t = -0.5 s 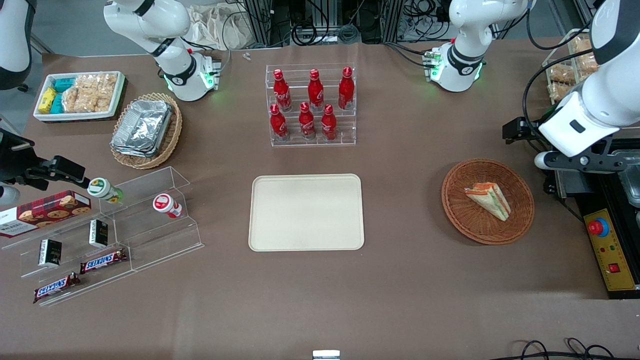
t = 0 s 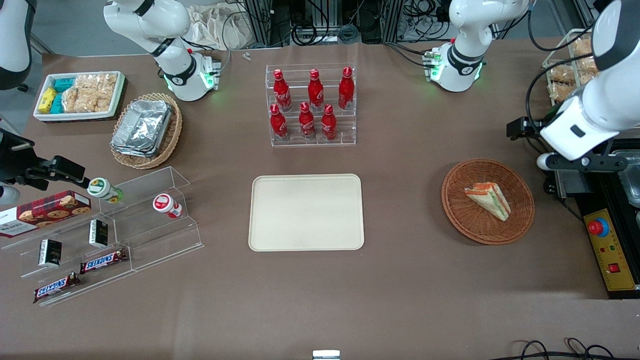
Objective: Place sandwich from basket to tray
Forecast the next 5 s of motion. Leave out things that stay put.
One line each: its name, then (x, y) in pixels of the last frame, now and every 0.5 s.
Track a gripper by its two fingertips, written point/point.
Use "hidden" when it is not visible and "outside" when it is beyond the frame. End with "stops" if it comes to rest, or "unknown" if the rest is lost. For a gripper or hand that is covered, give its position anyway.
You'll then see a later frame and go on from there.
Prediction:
wrapped triangular sandwich: (489, 199) (489, 199) (489, 199) (490, 194) (492, 187) (451, 173) hidden hidden hidden (348, 206) (348, 206)
right gripper: (558, 158)/(570, 158) (527, 177)/(538, 173) (496, 196)/(506, 188) (487, 200)/(496, 189) (490, 195)/(498, 182) (437, 181)/(445, 168) (372, 184)/(384, 182) (361, 192)/(374, 190) (351, 201)/(363, 198) (354, 205)/(368, 202) (410, 194)/(425, 193)

